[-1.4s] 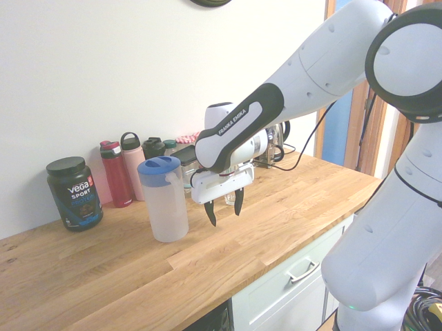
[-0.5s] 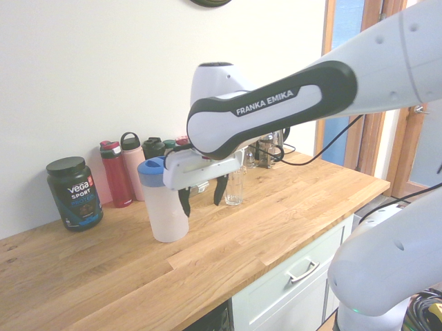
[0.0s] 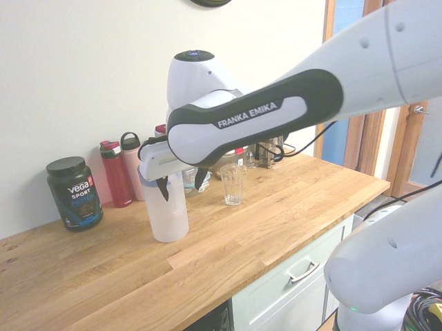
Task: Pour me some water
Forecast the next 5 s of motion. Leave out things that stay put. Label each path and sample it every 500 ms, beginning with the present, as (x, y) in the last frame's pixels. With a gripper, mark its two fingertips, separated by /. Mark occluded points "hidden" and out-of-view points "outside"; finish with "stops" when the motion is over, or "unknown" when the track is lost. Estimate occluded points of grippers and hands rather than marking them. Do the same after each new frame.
translucent pitcher with blue lid: (164, 199) (164, 199) (164, 199) (164, 197) (162, 194) (171, 192) (216, 186) (262, 174) (279, 162) (279, 157) (280, 161)
robot gripper: (167, 201)/(197, 189) (167, 199)/(191, 189) (167, 198)/(185, 188) (167, 195)/(181, 187) (169, 192)/(180, 185) (182, 189)/(191, 183) (234, 180)/(241, 174) (284, 165)/(287, 161) (298, 151)/(300, 147) (293, 144)/(295, 140) (290, 146)/(292, 142)

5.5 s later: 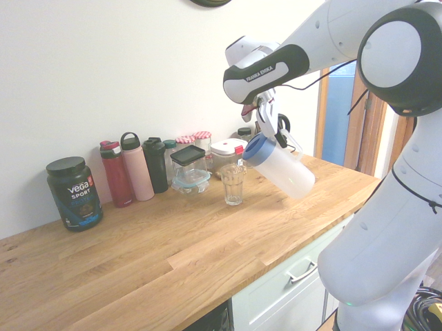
translucent pitcher with blue lid: (279, 165) (282, 161) (278, 159) (278, 159) (278, 158) (278, 158) (270, 166) (272, 172) (250, 173) (207, 181) (188, 189)
robot gripper: (285, 148)/(287, 143) (284, 141)/(288, 137) (279, 140)/(285, 137) (284, 140)/(288, 137) (288, 141)/(292, 138) (293, 142)/(295, 139) (289, 154)/(293, 151) (292, 162)/(297, 159) (267, 168)/(275, 165) (220, 181)/(229, 177) (198, 190)/(207, 185)

